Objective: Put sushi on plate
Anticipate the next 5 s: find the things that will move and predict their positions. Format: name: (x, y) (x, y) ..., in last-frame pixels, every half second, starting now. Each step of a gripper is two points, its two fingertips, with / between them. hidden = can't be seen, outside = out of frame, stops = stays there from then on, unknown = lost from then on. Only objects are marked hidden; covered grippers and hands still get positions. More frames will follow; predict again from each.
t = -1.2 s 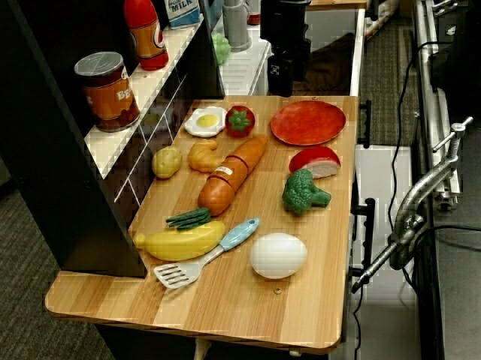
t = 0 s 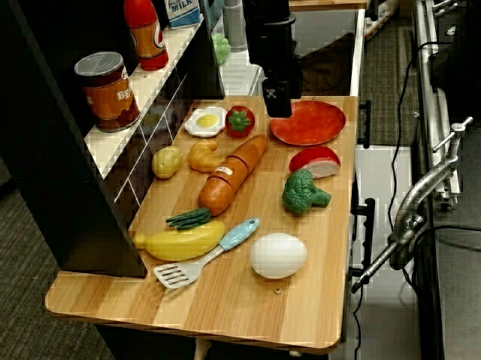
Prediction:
black robot gripper: (280, 115)/(292, 97) (287, 128)/(299, 108) (295, 140)/(306, 119) (301, 153)/(308, 130) (304, 154)/(309, 130) (306, 154)/(309, 131) (309, 155)/(310, 131) (313, 159)/(310, 137) (317, 164)/(310, 142) (316, 166)/(311, 146) (315, 169)/(312, 149)

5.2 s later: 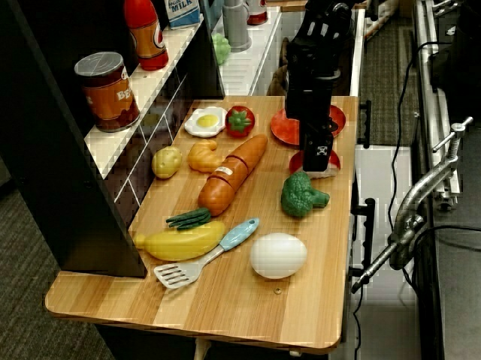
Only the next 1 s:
red and white toy sushi: (315, 163) (310, 116) (307, 88)
black robot gripper: (315, 169)/(312, 151) (308, 123)/(309, 105) (304, 95)/(307, 78)

